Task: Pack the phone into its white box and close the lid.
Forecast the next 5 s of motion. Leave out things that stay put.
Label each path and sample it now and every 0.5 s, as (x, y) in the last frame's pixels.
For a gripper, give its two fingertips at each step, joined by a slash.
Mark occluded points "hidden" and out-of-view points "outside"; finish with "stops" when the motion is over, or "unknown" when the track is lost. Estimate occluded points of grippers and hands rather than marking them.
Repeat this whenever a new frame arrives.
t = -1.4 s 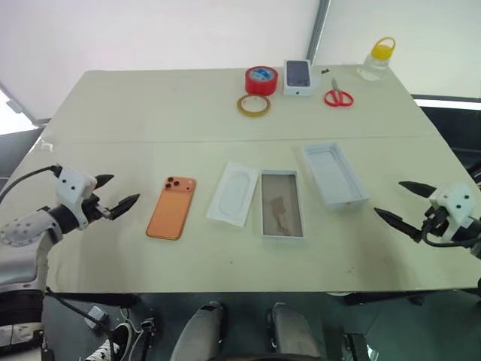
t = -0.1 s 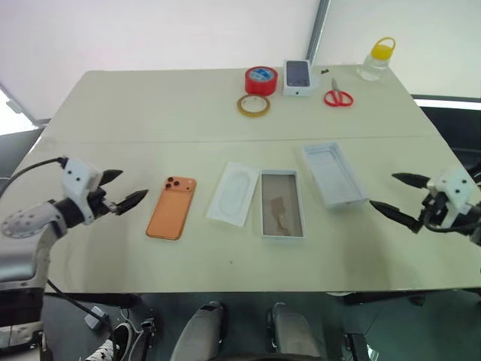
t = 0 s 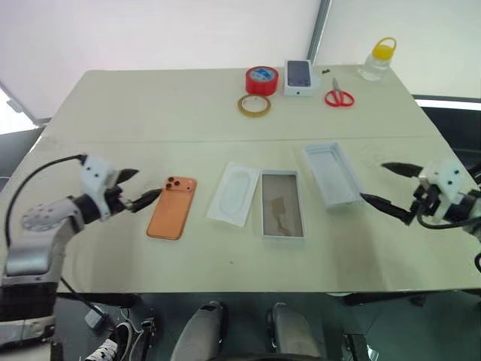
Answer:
white insert tray: (233, 194) (234, 194) (235, 195) (238, 195) (236, 196) (230, 188) (227, 172) (233, 157) (238, 143) (259, 167) (261, 174)
white box base with brown interior: (283, 205) (283, 205) (283, 205) (283, 205) (283, 205) (283, 205) (279, 200) (270, 189) (261, 178) stops
left gripper: (139, 170)/(162, 189) (174, 179)/(187, 192) (208, 188)/(212, 195) (233, 196)/(228, 199) (226, 196)/(223, 198) (218, 187)/(215, 189) (213, 171)/(210, 174) (218, 159)/(215, 162) (222, 147)/(220, 150) (245, 167)/(242, 169) (256, 164)/(252, 168)
right gripper: (380, 165)/(359, 193) (359, 166)/(342, 196) (338, 166)/(324, 199) (321, 167)/(310, 202) (321, 169)/(309, 203) (304, 181)/(295, 217) (276, 204)/(272, 238) (264, 200)/(262, 227) (253, 197)/(251, 216) (305, 184)/(294, 212) (316, 180)/(304, 206)

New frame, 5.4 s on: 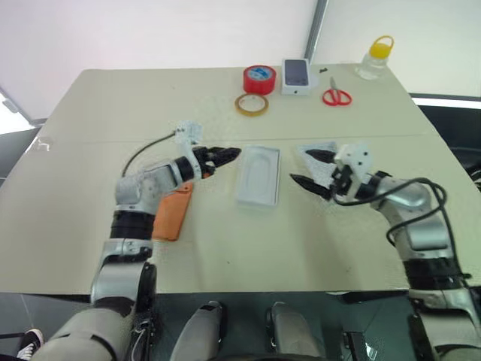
white insert tray: (259, 174) (262, 174) (259, 178) (258, 181) (257, 183) (256, 186) (256, 191) (256, 193) stops
white box base with brown interior: (261, 178) (261, 178) (259, 181) (258, 183) (257, 186) (256, 188) (256, 193) (256, 196) stops
left gripper: (241, 150)/(229, 152) (188, 160)/(203, 178) (188, 156)/(204, 173) (187, 151)/(205, 168) (188, 151)/(206, 168) (188, 151)/(206, 168) (175, 159)/(192, 170) (157, 178)/(162, 182) (160, 198)/(154, 202) (175, 206)/(167, 211) (183, 205)/(176, 210)
right gripper: (304, 151)/(289, 174) (255, 165)/(256, 167) (250, 184)/(250, 187) (254, 182)/(251, 196) (253, 196)/(251, 205) (252, 209)/(251, 214) (253, 209)/(252, 227) (228, 193)/(227, 206) (202, 197)/(202, 201) (194, 206)/(194, 210) (192, 206)/(192, 209)

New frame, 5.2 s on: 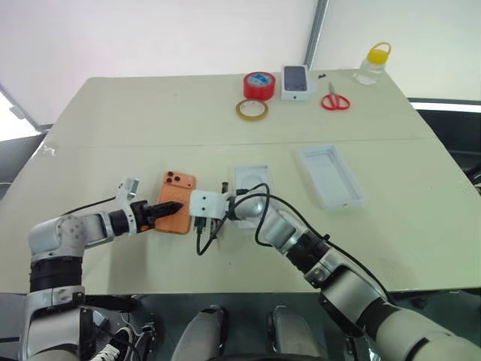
orange phone: (174, 202) (177, 199) (174, 193) (178, 182) (187, 182) (188, 182) (190, 181) (193, 173) (198, 164) (212, 166) (227, 172)
white insert tray: (255, 196) (255, 196) (254, 194) (256, 194) (256, 194) (256, 194) (252, 193) (237, 187) (230, 181) stops
white box base with brown interior: (255, 198) (255, 198) (254, 197) (256, 196) (256, 196) (256, 196) (252, 195) (237, 190) (230, 183) stops
left gripper: (183, 205)/(178, 208) (184, 203)/(179, 206) (180, 196)/(176, 200) (184, 184)/(181, 188) (192, 184)/(189, 188) (194, 185)/(191, 188) (195, 184)/(192, 187) (199, 176)/(196, 180) (204, 167)/(201, 171) (217, 171)/(214, 174) (231, 174)/(226, 179)
right gripper: (192, 205)/(192, 209) (195, 205)/(195, 208) (206, 188)/(203, 201) (234, 184)/(229, 211) (253, 204)/(251, 225) (255, 217)/(255, 227) (250, 222)/(250, 231) (234, 216)/(233, 220) (230, 205)/(229, 210) (252, 190)/(248, 205) (266, 180)/(259, 201)

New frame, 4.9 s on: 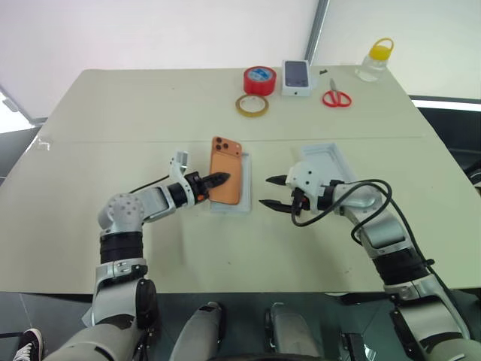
orange phone: (225, 170) (234, 179) (234, 182) (234, 182) (234, 182) (253, 183) (273, 182) (276, 183) stops
white insert tray: (232, 181) (232, 181) (232, 181) (234, 182) (234, 182) (253, 183) (273, 183) (276, 183) stops
white box base with brown interior: (232, 183) (232, 183) (232, 183) (234, 183) (234, 183) (253, 185) (273, 184) (276, 185) stops
white box lid with phone picture: (333, 176) (333, 176) (333, 176) (333, 176) (333, 176) (339, 179) (343, 179) stops
left gripper: (230, 174)/(226, 178) (235, 174)/(226, 180) (226, 178)/(219, 183) (196, 174)/(195, 177) (213, 180)/(212, 183) (234, 182)/(233, 185) (247, 180)/(246, 182) (237, 171)/(236, 174) (228, 167)/(227, 172) (218, 166)/(223, 183) (208, 165)/(218, 195)
right gripper: (265, 180)/(259, 201) (267, 179)/(259, 200) (265, 180)/(257, 202) (268, 176)/(267, 179) (260, 178)/(259, 181) (275, 181)/(275, 185) (294, 181)/(294, 184) (302, 182)/(302, 186) (309, 185)/(308, 188) (313, 186)/(311, 188) (318, 186)/(314, 189)

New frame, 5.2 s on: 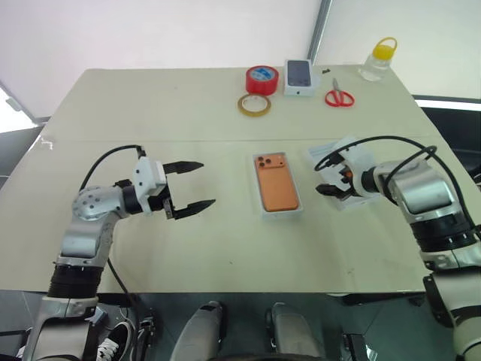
white box lid with phone picture: (344, 175) (344, 175) (343, 175) (334, 162) (300, 122) (264, 137) (245, 136) (237, 164) (237, 174) (248, 175) (270, 178)
left gripper: (204, 165)/(216, 200) (206, 163)/(221, 196) (208, 163)/(224, 195) (207, 159)/(224, 190) (197, 147)/(218, 172) (172, 126)/(197, 143) (183, 136)/(207, 153) (190, 148)/(210, 161) (211, 164)/(215, 167) (235, 166)/(238, 170) (258, 164)/(262, 167)
right gripper: (319, 187)/(316, 189) (321, 194)/(317, 196) (327, 188)/(324, 191) (320, 177)/(317, 179) (290, 132)/(286, 133) (258, 146)/(254, 145) (241, 150)/(237, 148) (234, 176)/(230, 174) (234, 183)/(229, 181) (247, 173)/(243, 171) (289, 165)/(283, 161)

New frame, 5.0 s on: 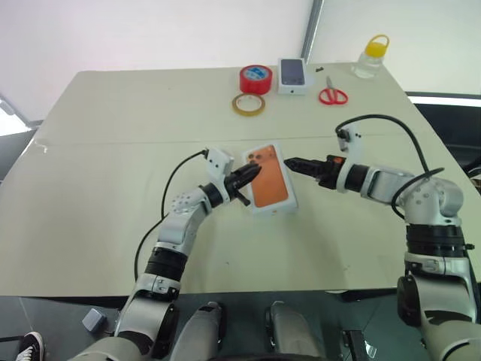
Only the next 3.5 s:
white box base with brown interior: (271, 184) (273, 184) (277, 184) (278, 184) (283, 183) hidden hidden hidden
white box lid with phone picture: (270, 178) (271, 180) (275, 180) (277, 179) (281, 179) stops
left gripper: (258, 164)/(262, 167) (246, 164)/(249, 167) (242, 181)/(244, 184) (251, 178)/(254, 181) (256, 175)/(259, 178) (260, 161)/(264, 164) (265, 147)/(271, 153) (262, 172)/(274, 186)
right gripper: (289, 165)/(283, 161) (298, 160)/(295, 157) (296, 164)/(296, 167) (295, 168)/(295, 171) (300, 168)/(300, 171) (299, 158)/(299, 161) (297, 150)/(297, 154) (294, 188)/(291, 194)

